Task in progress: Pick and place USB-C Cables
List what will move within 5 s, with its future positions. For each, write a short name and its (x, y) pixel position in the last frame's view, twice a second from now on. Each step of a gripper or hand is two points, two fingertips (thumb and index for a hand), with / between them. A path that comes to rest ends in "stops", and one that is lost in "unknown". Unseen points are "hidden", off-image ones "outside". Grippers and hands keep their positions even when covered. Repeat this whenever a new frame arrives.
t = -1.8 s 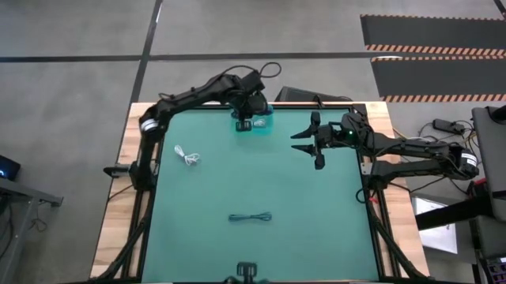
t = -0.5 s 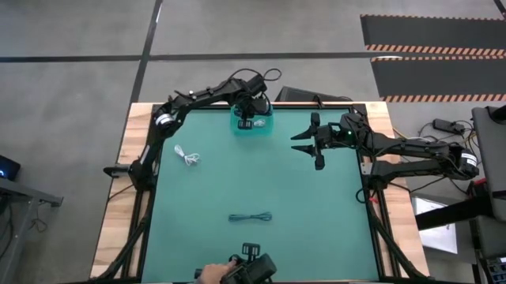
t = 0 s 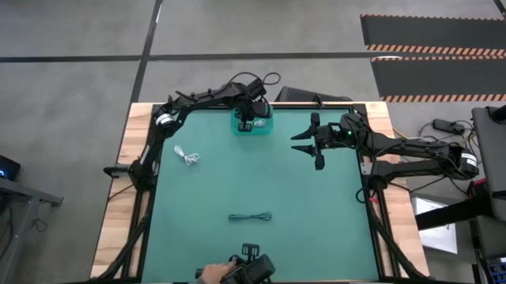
robot's left gripper: (252, 116)/(252, 117) (252, 116)/(252, 117) (253, 115)/(252, 117) (254, 114)/(253, 118) (256, 110)/(255, 115) (260, 116)/(259, 122) (243, 139)/(243, 145) (221, 150)/(222, 157) (199, 157)/(199, 163) (191, 157)/(191, 163) (191, 157)/(191, 163)

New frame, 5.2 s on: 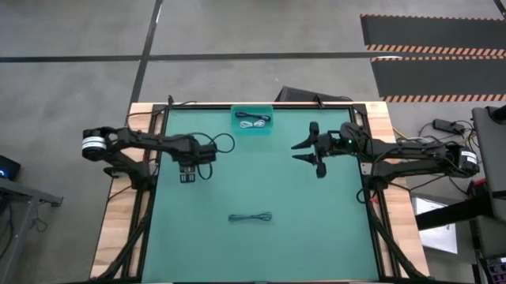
white coiled cable: hidden hidden (185, 158) hidden hidden (235, 134) (247, 132) (254, 132) (259, 132) stops
robot's left gripper: (190, 159)/(190, 165) (190, 160)/(189, 165) (190, 162)/(190, 162) (196, 155)/(196, 155) (217, 142)/(217, 142) (234, 138)/(234, 138) (245, 137)/(245, 137) (252, 137)/(252, 137) (258, 139)/(258, 139) (258, 138)/(258, 139) (254, 134)/(255, 143)
robot's right gripper: (292, 155)/(291, 149) (292, 158)/(291, 152) (292, 158)/(291, 152) (292, 157)/(291, 151) (291, 156)/(290, 150) (278, 152)/(277, 146) (262, 143)/(262, 137) (256, 142)/(257, 136) stops

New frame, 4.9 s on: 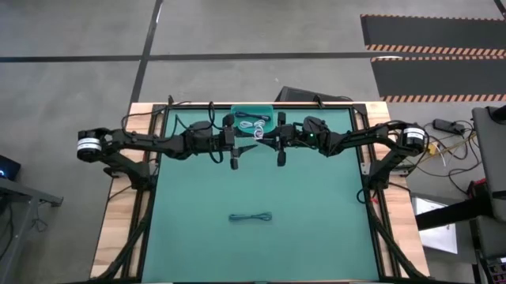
white coiled cable: (259, 132) (257, 130) (255, 125) (253, 118) (252, 112) (253, 110) (252, 112) (252, 113) (253, 115) stops
hand on the right: outside outside outside outside outside outside outside (290, 282)/(283, 273) (288, 281)/(281, 270) (286, 281)/(278, 267) (285, 280)/(276, 265)
robot's left gripper: (257, 135)/(258, 143) (243, 134)/(244, 143) (226, 122)/(229, 131) (221, 121)/(224, 130) stops
robot's right gripper: (257, 139)/(257, 138) (257, 137)/(257, 137) (257, 131)/(257, 131) (256, 122)/(256, 122) (256, 117)/(256, 116) (255, 114)/(255, 113) (252, 113)/(252, 113) (250, 112)/(250, 111) (249, 115)/(249, 114) stops

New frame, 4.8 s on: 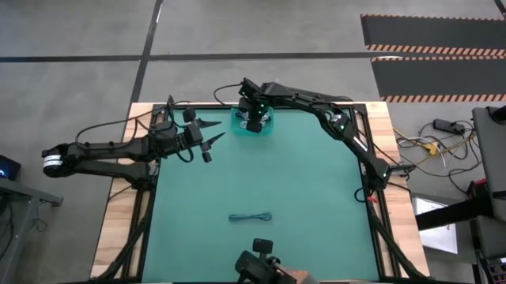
robot's left gripper: (221, 122)/(225, 131) (221, 122)/(225, 131) (221, 122)/(225, 131) (221, 123)/(225, 131) (222, 124)/(225, 132) (227, 138)/(229, 147) (241, 181)/(240, 190) (252, 206)/(251, 215) (253, 211)/(252, 219) (251, 213)/(250, 222) (250, 216)/(250, 222)
robot's right gripper: (251, 117)/(251, 117) (251, 118)/(251, 116) (251, 119)/(252, 115) (252, 116)/(254, 112) (251, 137)/(252, 133) (253, 165)/(253, 162) (264, 179)/(264, 176) (269, 184)/(268, 181) (270, 189)/(269, 186) stops

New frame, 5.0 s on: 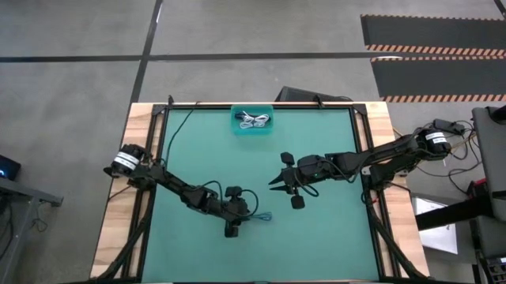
teal coiled cable: (251, 217) (250, 216) (255, 209) (259, 202) (258, 190) (256, 179) (257, 174) stops
robot's left gripper: (250, 216)/(250, 222) (249, 218)/(249, 219) (253, 209)/(253, 210) (255, 201)/(255, 202) (251, 184)/(251, 185) (251, 177)/(251, 178) (251, 173)/(251, 174) stops
robot's right gripper: (270, 189)/(269, 186) (270, 189)/(269, 186) (271, 184)/(270, 181) (274, 179)/(274, 176) (275, 178)/(275, 175) (264, 179)/(264, 176) (258, 177)/(258, 171) (258, 179)/(257, 169) (256, 177)/(256, 166) (253, 174)/(252, 171) (253, 173)/(253, 172)

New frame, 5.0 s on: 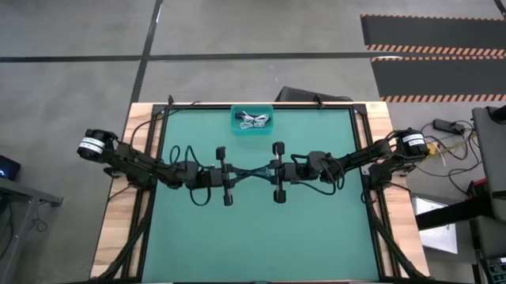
teal coiled cable: (258, 171) (258, 171) (265, 167) (274, 154) (269, 139) (261, 125) (255, 118) (251, 116) stops
robot's left gripper: (252, 171)/(252, 172) (251, 169)/(253, 176) (248, 159)/(251, 169) (243, 150)/(246, 160) (228, 135)/(233, 143) (218, 129)/(225, 136) stops
robot's right gripper: (253, 173)/(253, 172) (253, 173)/(253, 172) (260, 167)/(260, 167) (268, 155)/(268, 154) (267, 136)/(267, 136) (265, 119)/(265, 118) (263, 111)/(263, 110) (261, 109)/(261, 109) (252, 105)/(252, 105) (249, 107)/(249, 107) (249, 110)/(249, 107)

